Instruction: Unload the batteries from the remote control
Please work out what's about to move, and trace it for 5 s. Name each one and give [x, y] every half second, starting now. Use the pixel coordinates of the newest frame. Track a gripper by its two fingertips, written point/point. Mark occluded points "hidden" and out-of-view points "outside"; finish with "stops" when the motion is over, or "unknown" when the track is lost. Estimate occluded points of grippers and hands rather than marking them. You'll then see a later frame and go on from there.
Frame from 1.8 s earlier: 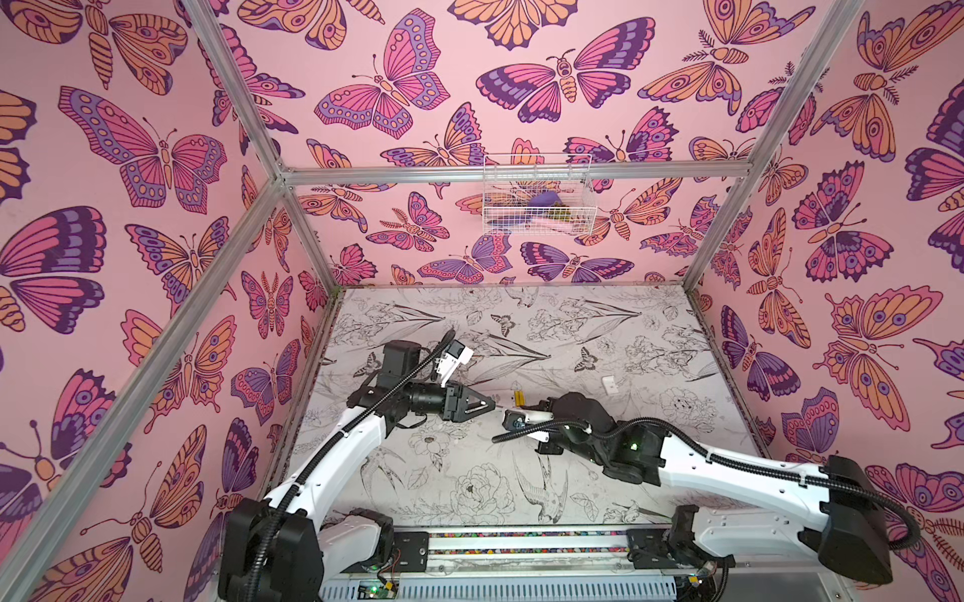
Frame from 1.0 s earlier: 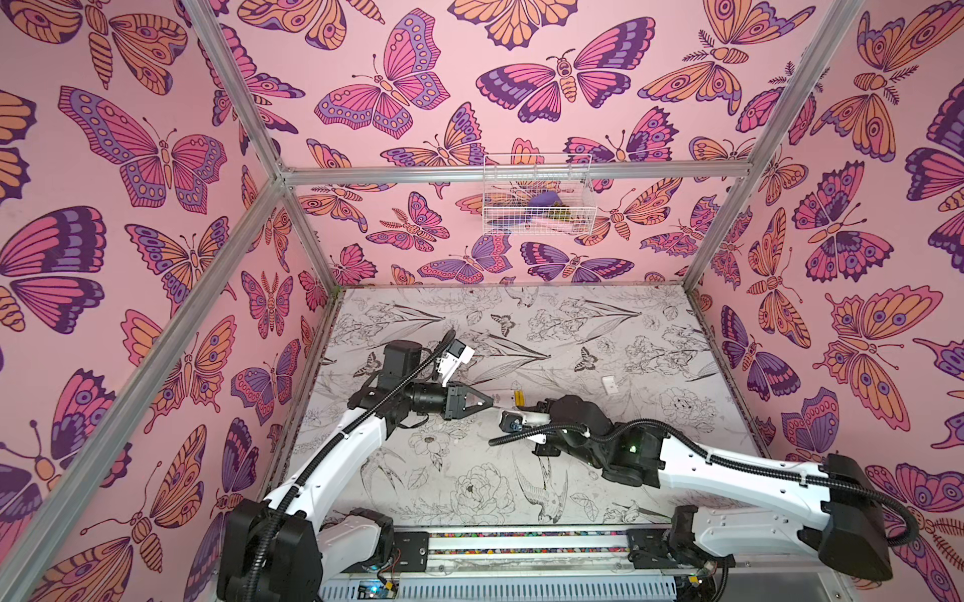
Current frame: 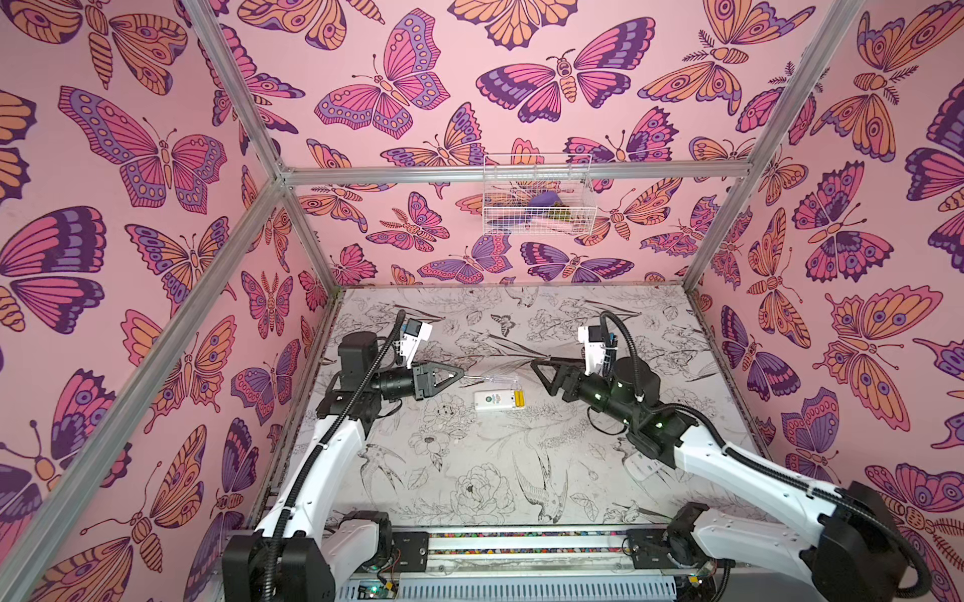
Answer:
white remote with open battery compartment: [499, 400] [499, 400] [499, 400] [499, 400] [499, 400] [499, 400] [499, 400] [499, 400] [499, 400] [498, 412] [497, 426]
clear-handled screwdriver: [480, 370] [480, 366] [481, 366] [482, 367] [482, 367] [479, 369] [527, 364] [541, 376] [552, 389] [553, 404] [552, 421]
yellow battery: [521, 399] [521, 399] [521, 399] [521, 399] [521, 399] [521, 399] [521, 399] [521, 399] [521, 399] [521, 411] [520, 426]
yellow battery: [517, 399] [517, 399] [517, 399] [517, 399] [517, 399] [517, 399] [517, 399] [517, 399] [517, 399] [516, 411] [515, 426]
robot's left gripper: [462, 372]/[462, 372] [463, 368]/[463, 368] [463, 367]/[463, 367] [463, 368]/[464, 368] [463, 367]/[464, 367] [460, 368]/[465, 368] [443, 349]/[462, 363] [460, 361]/[476, 385] [489, 382]/[495, 413] [498, 390]/[500, 420] [497, 409]/[497, 428]
robot's right gripper: [532, 363]/[550, 362] [511, 363]/[515, 369] [493, 369]/[493, 372] [485, 372]/[484, 374] [484, 374]/[484, 375] [487, 378]/[487, 378] [536, 371]/[538, 370] [551, 374]/[554, 373] [562, 388]/[565, 385] [571, 404]/[574, 400] [566, 412]/[569, 408]

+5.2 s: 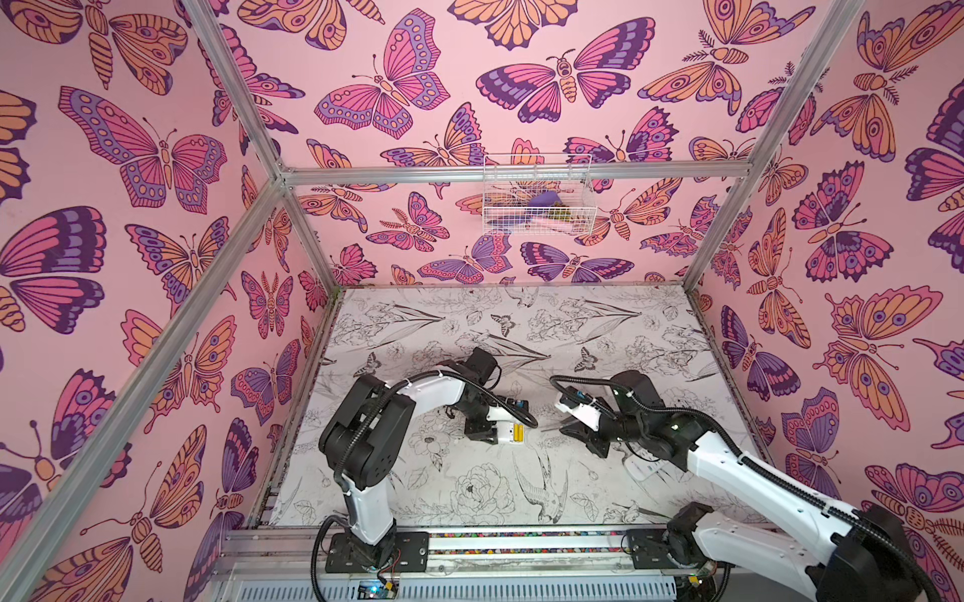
clear-handled screwdriver: [551, 427] [539, 439] [536, 438] [536, 438] [536, 438] [540, 431] [544, 422] [549, 413] [561, 408] [555, 419] [549, 425]
robot's left gripper: [497, 423]/[496, 442] [498, 424]/[497, 446] [498, 425]/[497, 444] [498, 425]/[497, 445] [499, 425]/[497, 445] [496, 425]/[495, 446] [496, 425]/[495, 446] [497, 425]/[496, 452] [504, 420]/[503, 452] [511, 421]/[509, 454] [515, 418]/[513, 451]
robot's right gripper: [561, 431]/[562, 425] [545, 445]/[546, 439] [539, 446]/[539, 440] [538, 444]/[539, 438] [538, 444]/[538, 437] [539, 438]/[539, 432] [540, 437]/[541, 431] [554, 413]/[556, 408] [568, 406]/[572, 403] [567, 417]/[571, 416] [558, 424]/[561, 424]

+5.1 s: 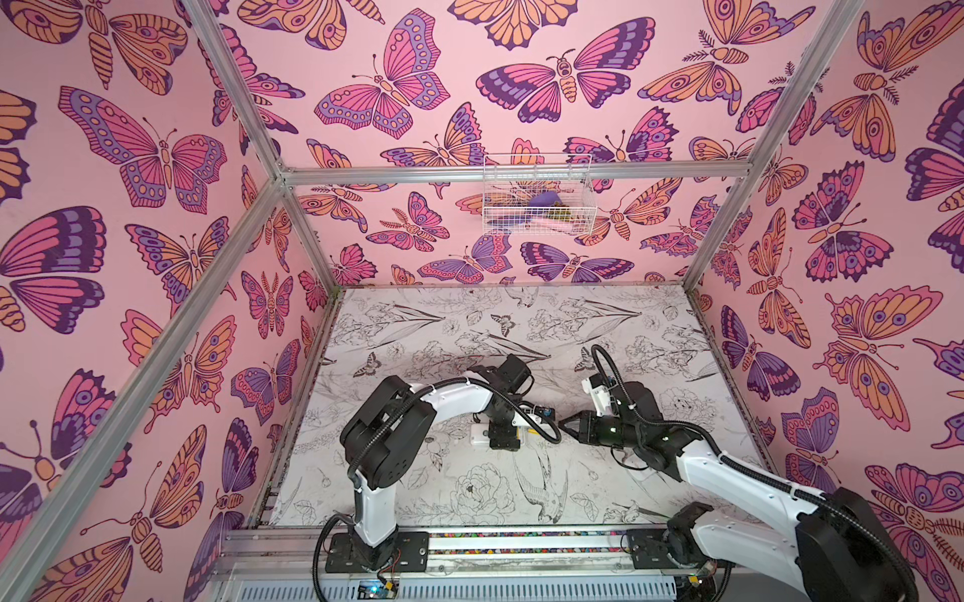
clear-handled screwdriver: [548, 426] [544, 426] [541, 426] [540, 424] [538, 416] stops
robot's left gripper: [516, 418]/[515, 450] [517, 423]/[516, 451] [518, 426]/[517, 449] [518, 424]/[518, 445] [505, 408]/[508, 428] stops
robot's right gripper: [559, 425]/[562, 426] [554, 425]/[557, 425] [548, 425]/[551, 427] [549, 424]/[552, 425] [549, 413]/[552, 414] [541, 411]/[543, 413] [538, 411]/[541, 413] stops

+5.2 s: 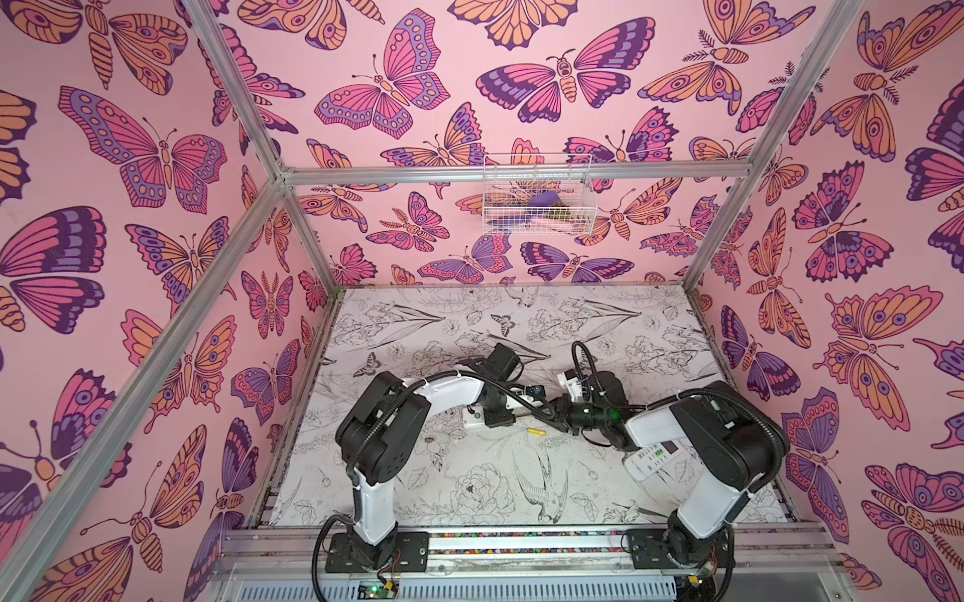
clear-handled screwdriver: [532, 412] [565, 387] [598, 361] [605, 343] [601, 336] [601, 337] [600, 342] [598, 348] [599, 353] [588, 373] [579, 384]
yellow battery: hidden hidden [580, 360] [589, 349] [595, 345] [594, 345] [589, 351] [584, 360] stops
robot's left gripper: [507, 405]/[510, 425] [507, 405]/[510, 426] [501, 391]/[509, 421] [479, 366]/[496, 393] [475, 366]/[493, 393] [472, 364]/[490, 391] [470, 363]/[489, 390] [471, 382]/[488, 413] [477, 391]/[490, 424] [480, 402]/[491, 433] [480, 403]/[490, 434]
robot's right gripper: [533, 413]/[535, 415] [539, 409]/[541, 411] [605, 359]/[609, 361] [613, 342]/[617, 344] [605, 329]/[609, 331] [607, 334]/[611, 336] [603, 347]/[607, 349] [604, 346]/[607, 348] [607, 350]/[610, 352] [594, 383]/[597, 385] [586, 382]/[589, 385]

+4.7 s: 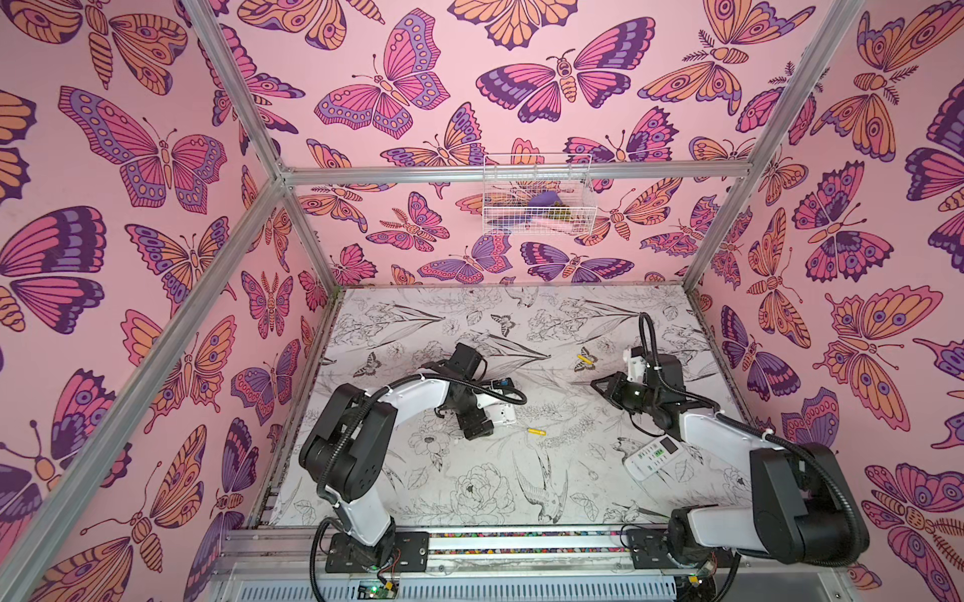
white remote with open battery compartment: [490, 417] [490, 417] [490, 417] [490, 417] [490, 417] [490, 417] [490, 417] [490, 417] [485, 411] [448, 391] [438, 384]
clear-handled screwdriver: [583, 382] [577, 385] [575, 391] [579, 403] stops
robot's left gripper: [480, 404]/[490, 434] [480, 398]/[491, 431] [478, 394]/[490, 428] [474, 390]/[488, 423] [473, 389]/[487, 422] [474, 386]/[488, 419] [477, 390]/[490, 423] [483, 404]/[493, 433] [485, 405]/[492, 423] [441, 378]/[455, 392] [429, 372]/[449, 385]
robot's right gripper: [591, 383]/[594, 386] [584, 385]/[587, 388] [584, 393]/[589, 398] [586, 403]/[594, 408] [594, 407]/[603, 413] [625, 411]/[654, 426] [646, 425]/[685, 450] [650, 427]/[689, 453] [650, 427]/[689, 453] [647, 434]/[684, 461] [643, 444]/[677, 472]

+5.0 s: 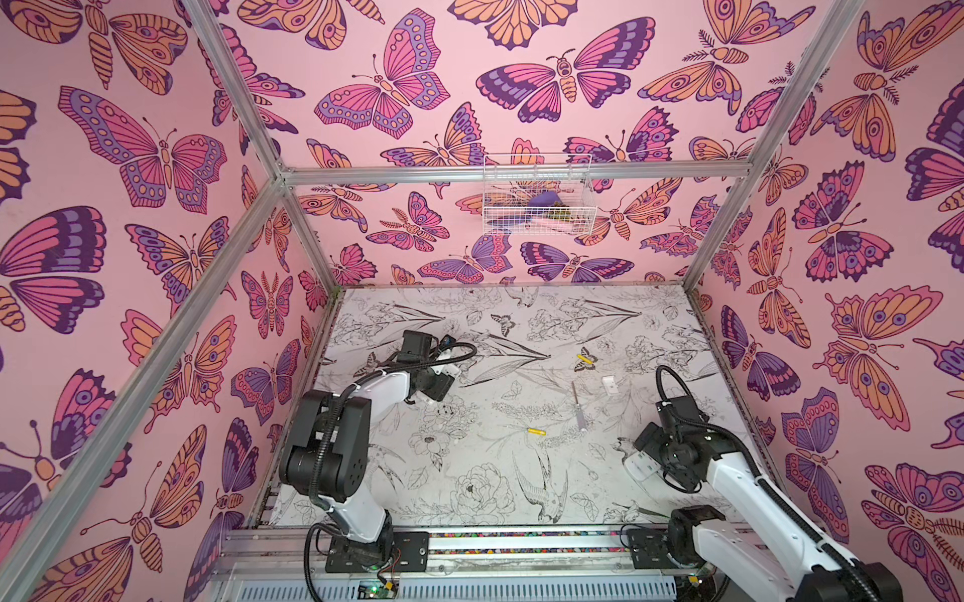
white remote with display: [652, 456] [652, 456] [652, 456] [650, 450] [639, 420] [618, 373] [575, 363] [546, 360] [527, 366] [517, 376] [515, 387]
robot's left gripper: [429, 372]/[449, 385] [425, 364]/[454, 383] [416, 335]/[448, 353] [422, 317]/[456, 332] [422, 344]/[453, 354] [425, 310]/[455, 331] [461, 279]/[472, 327] [496, 295]/[487, 340] [507, 325]/[489, 359] [508, 354]/[495, 373] [504, 365]/[498, 373]
robot's right gripper: [642, 444]/[677, 472] [639, 445]/[669, 470] [641, 444]/[664, 464] [640, 437]/[658, 452] [635, 412]/[656, 424] [606, 366]/[625, 369] [565, 363]/[577, 354] [541, 362]/[547, 347] [526, 373]/[526, 357] [511, 385]/[509, 369] [512, 390]/[510, 375]

